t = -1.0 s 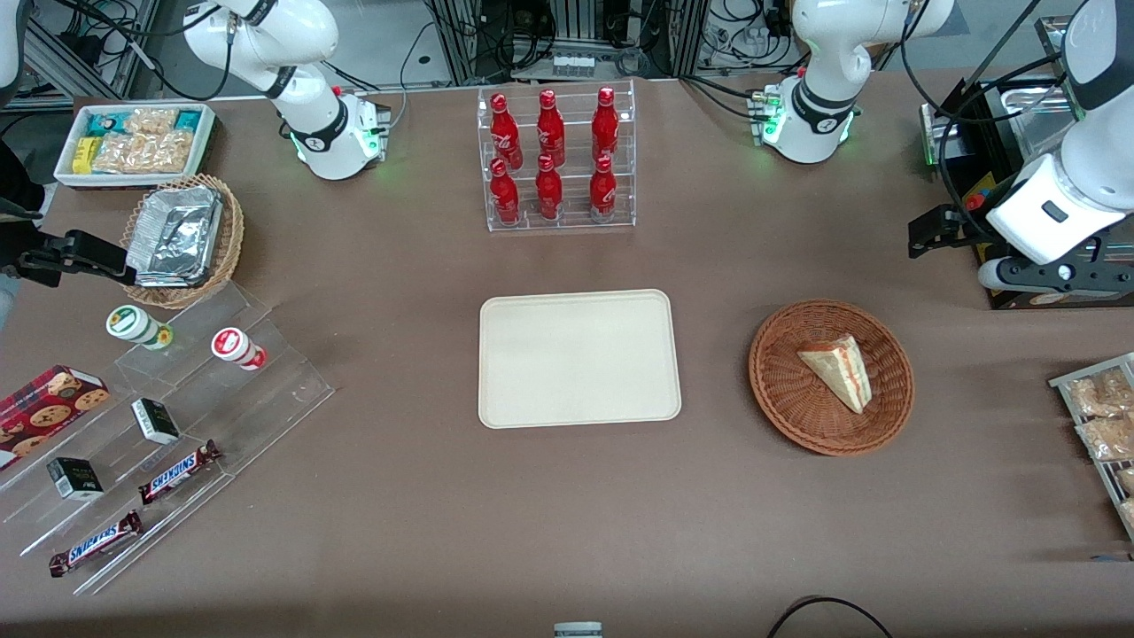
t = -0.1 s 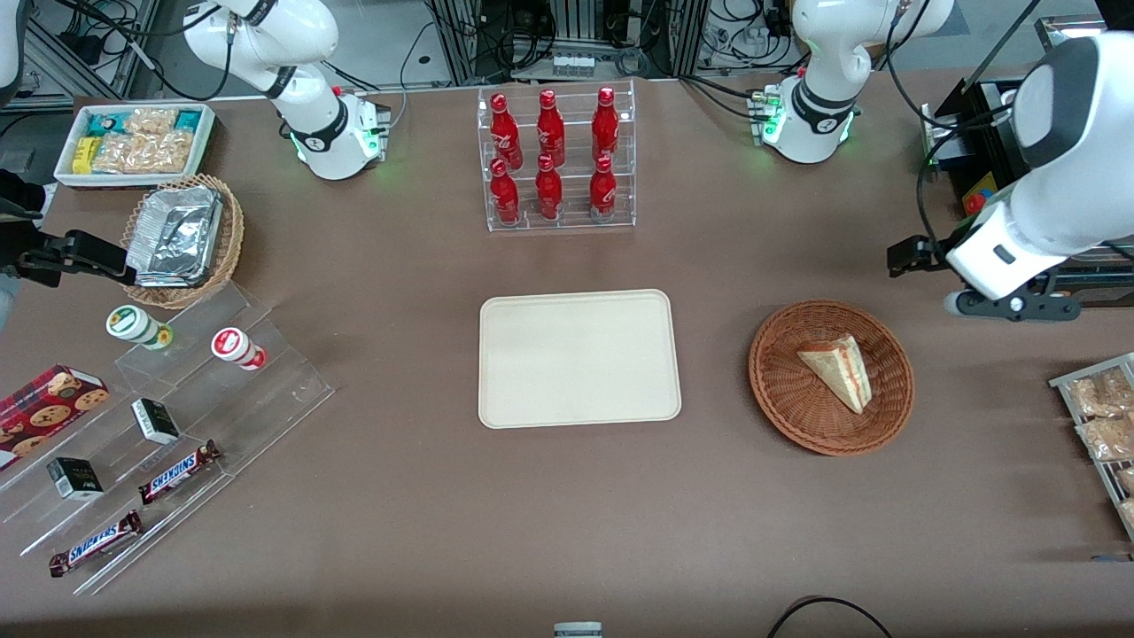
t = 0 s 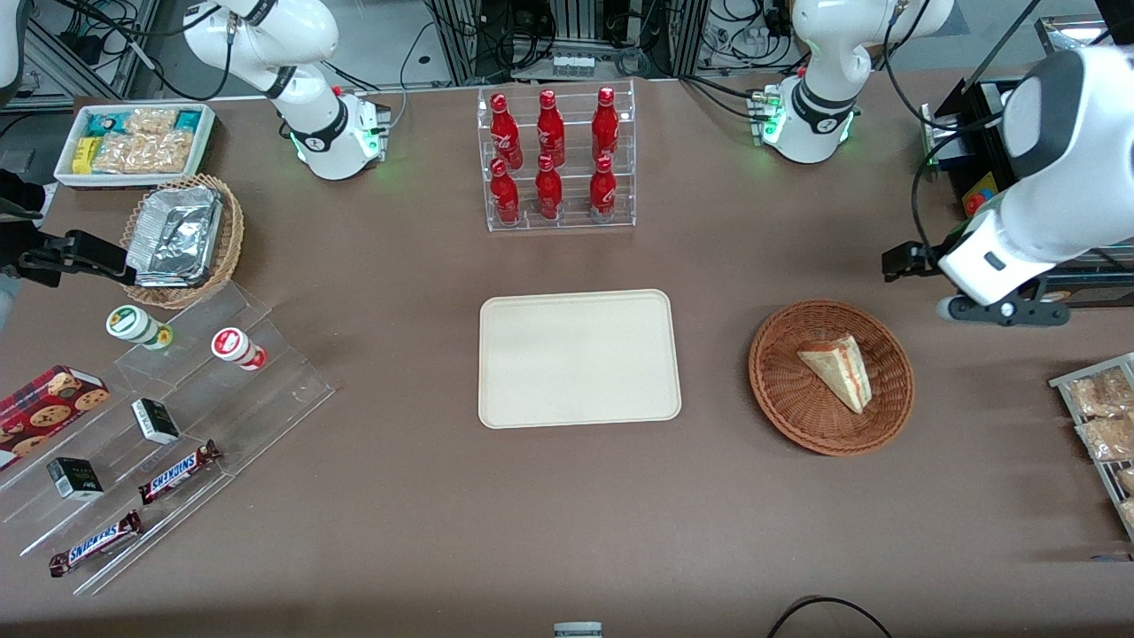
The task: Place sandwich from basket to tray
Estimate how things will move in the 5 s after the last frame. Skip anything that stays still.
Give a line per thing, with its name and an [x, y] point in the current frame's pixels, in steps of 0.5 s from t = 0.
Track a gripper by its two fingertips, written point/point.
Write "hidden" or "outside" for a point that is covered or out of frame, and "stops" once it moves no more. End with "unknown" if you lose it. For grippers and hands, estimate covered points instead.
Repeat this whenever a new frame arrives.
triangular sandwich: [840, 370] [840, 370] [840, 370] [840, 370] [840, 370] [840, 370] [840, 370] [847, 369] [828, 364] [746, 356] [682, 360]
gripper: [888, 277]/[952, 281] [858, 303]/[916, 307] [845, 332]/[897, 323] [829, 356]/[867, 328] [828, 358]/[865, 330] [826, 365]/[863, 337] [823, 369]/[856, 341] [836, 361]/[849, 349] [837, 352]/[844, 347] [743, 334]/[751, 330] [676, 330]/[685, 328]

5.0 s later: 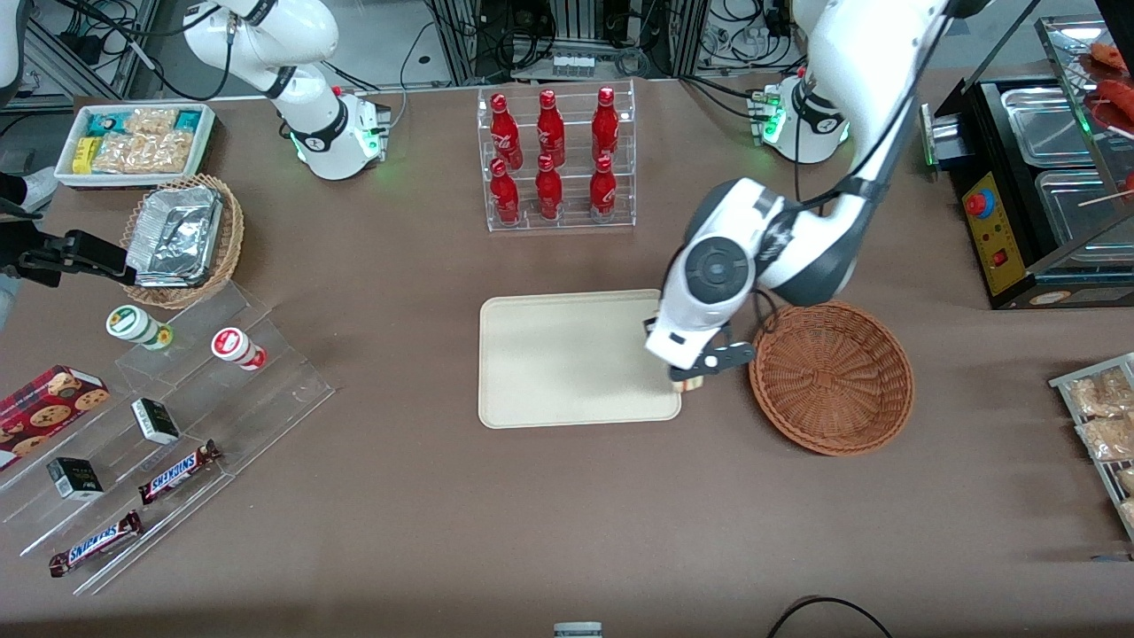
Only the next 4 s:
triangular sandwich: [682, 360] [612, 365] [576, 360] stops
gripper: [676, 330]/[685, 328] [608, 341]/[616, 339] [571, 336]/[579, 335] [576, 345]/[584, 343] [574, 346]/[586, 342] [553, 352]/[598, 337] [578, 333]/[632, 323] [703, 341]/[764, 333] [821, 316]/[887, 319]

